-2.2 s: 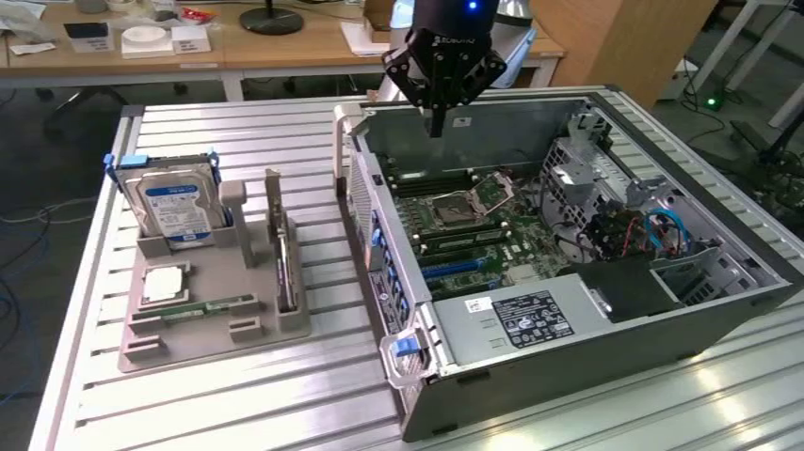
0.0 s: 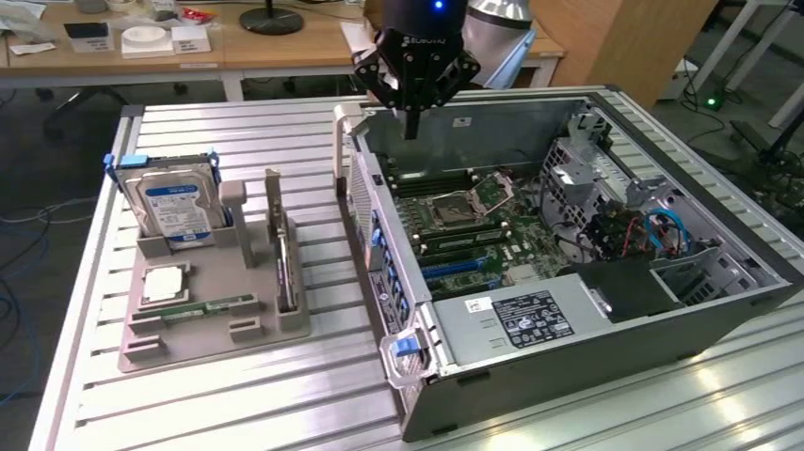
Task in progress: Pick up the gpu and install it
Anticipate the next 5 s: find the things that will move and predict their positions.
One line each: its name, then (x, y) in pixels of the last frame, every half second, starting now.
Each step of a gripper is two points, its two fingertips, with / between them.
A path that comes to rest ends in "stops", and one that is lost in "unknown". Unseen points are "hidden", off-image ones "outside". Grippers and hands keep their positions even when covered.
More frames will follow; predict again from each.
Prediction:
gripper: (407, 136)/(407, 136) (402, 136)/(401, 136) (396, 137)/(395, 137) (390, 137)/(390, 137) (386, 137)/(385, 137) (381, 138)/(380, 138) (376, 138)/(376, 138) (371, 139)/(371, 139) (367, 139)/(366, 139) (362, 139)/(362, 139) (357, 140)/(357, 140)

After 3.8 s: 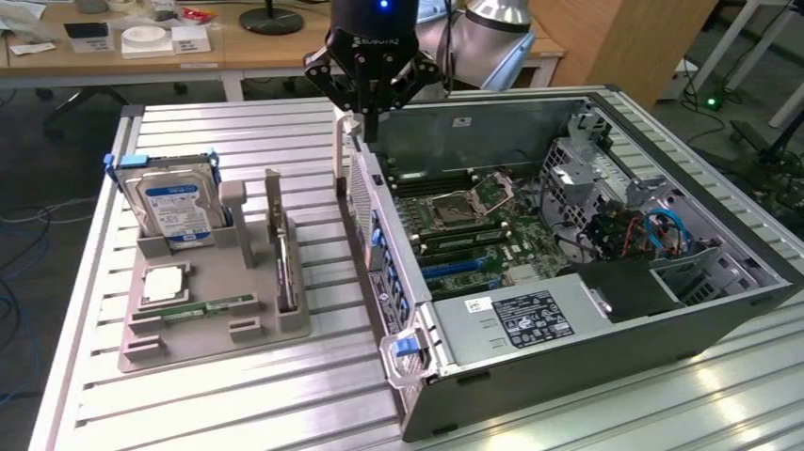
gripper: (369, 139)/(368, 139) (364, 139)/(363, 139) (359, 140)/(359, 140) (354, 140)/(354, 140) (349, 141)/(349, 141) (343, 141)/(343, 141) (337, 142)/(337, 142) (331, 142)/(330, 142) (323, 143)/(323, 143) (317, 143)/(317, 143) (310, 144)/(310, 144)

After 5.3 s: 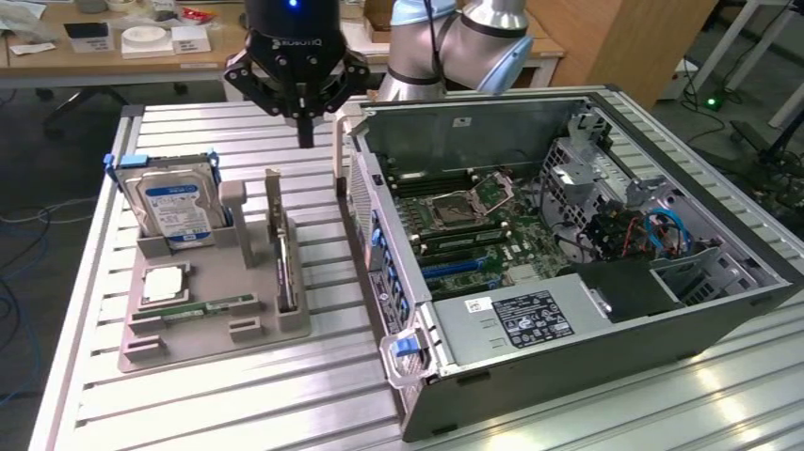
gripper: (306, 144)/(306, 144) (300, 145)/(299, 145) (293, 146)/(292, 146) (286, 146)/(285, 146) (279, 147)/(278, 147) (271, 148)/(270, 148) (261, 149)/(260, 149) (259, 149)/(258, 149) (258, 149)/(258, 149) (258, 149)/(257, 149) (265, 149)/(250, 149)

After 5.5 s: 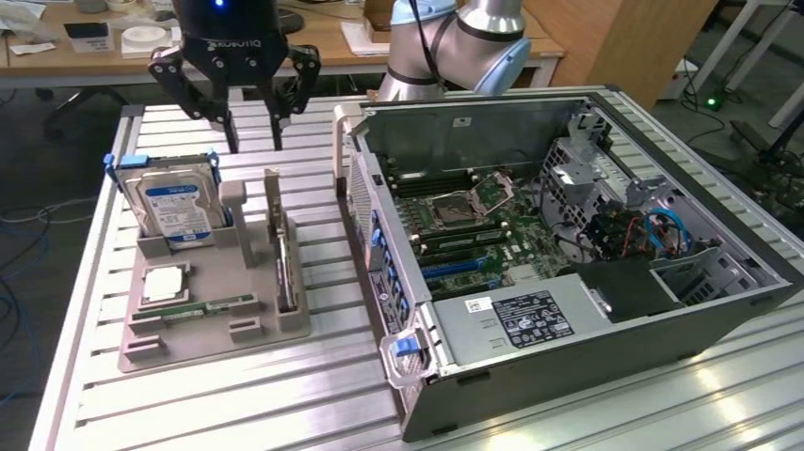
gripper: (274, 147)/(240, 149) (282, 146)/(231, 149) (281, 146)/(231, 151) (282, 154)/(232, 159) (284, 157)/(234, 164) (285, 162)/(235, 168) (285, 167)/(236, 173) (286, 171)/(237, 177) (286, 175)/(238, 181) (286, 178)/(239, 185) (287, 183)/(240, 189)

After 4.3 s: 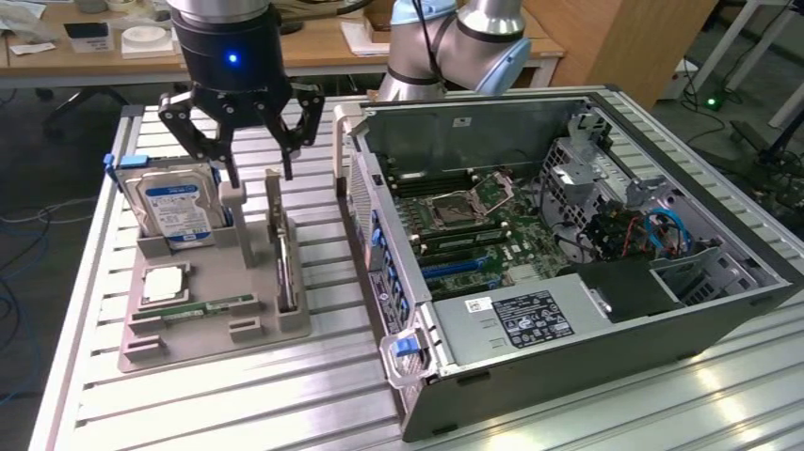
gripper: (286, 177)/(238, 183) (287, 181)/(239, 187) (288, 187)/(240, 194) (289, 193)/(241, 200) (289, 195)/(242, 202) (289, 198)/(242, 203) (290, 200)/(243, 206) (290, 206)/(244, 212) (290, 211)/(244, 217) (291, 214)/(245, 220) (293, 222)/(247, 228)

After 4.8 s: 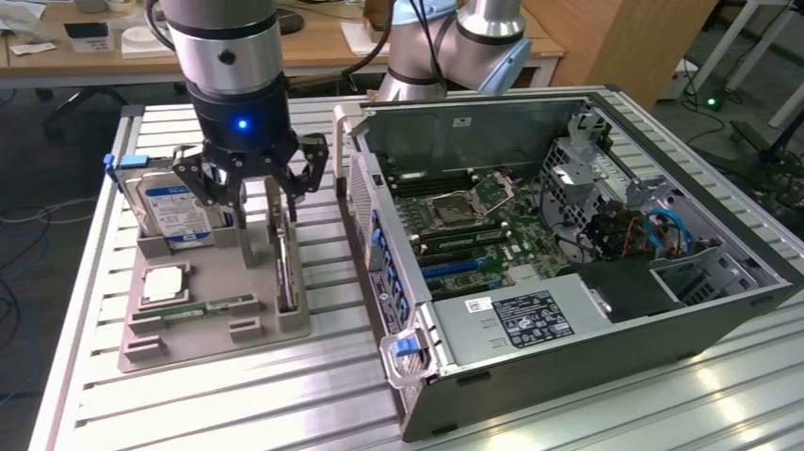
gripper: (292, 218)/(246, 224) (294, 224)/(249, 230) (296, 228)/(250, 234) (296, 233)/(252, 239) (297, 238)/(253, 245) (297, 243)/(254, 249) (298, 248)/(255, 254) (298, 253)/(256, 259) stops

